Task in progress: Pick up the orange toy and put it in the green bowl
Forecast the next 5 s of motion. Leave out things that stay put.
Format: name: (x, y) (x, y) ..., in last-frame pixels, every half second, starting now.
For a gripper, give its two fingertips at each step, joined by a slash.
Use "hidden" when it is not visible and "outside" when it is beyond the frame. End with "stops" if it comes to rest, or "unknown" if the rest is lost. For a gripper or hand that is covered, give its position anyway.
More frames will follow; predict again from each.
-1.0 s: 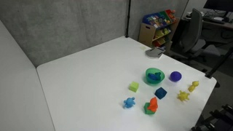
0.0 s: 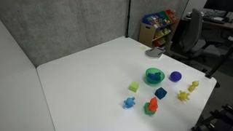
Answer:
orange toy: (153, 104) (153, 104) (153, 104) (153, 104) (153, 104) (153, 104) (153, 104) (153, 104) (153, 104) (153, 102) (151, 87)
gripper: outside/(226, 47) (214, 48)/(201, 52) (200, 67)/(188, 73) (184, 81)/(172, 86) (175, 86)/(163, 90) (174, 88)/(163, 93) (168, 96)/(157, 101) (164, 101)/(154, 106) (157, 102)/(152, 106) (156, 101)/(152, 104) (154, 86)/(149, 88)

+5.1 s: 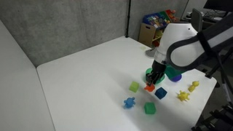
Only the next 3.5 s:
orange toy: (150, 85) (155, 73) (155, 69) (154, 70) stops
gripper: (154, 84)/(149, 85) (157, 69)/(153, 70) (162, 67)/(158, 68) (162, 68)/(155, 68) (163, 65)/(152, 66) (180, 61)/(168, 64) (208, 43)/(195, 46) outside/(223, 34)

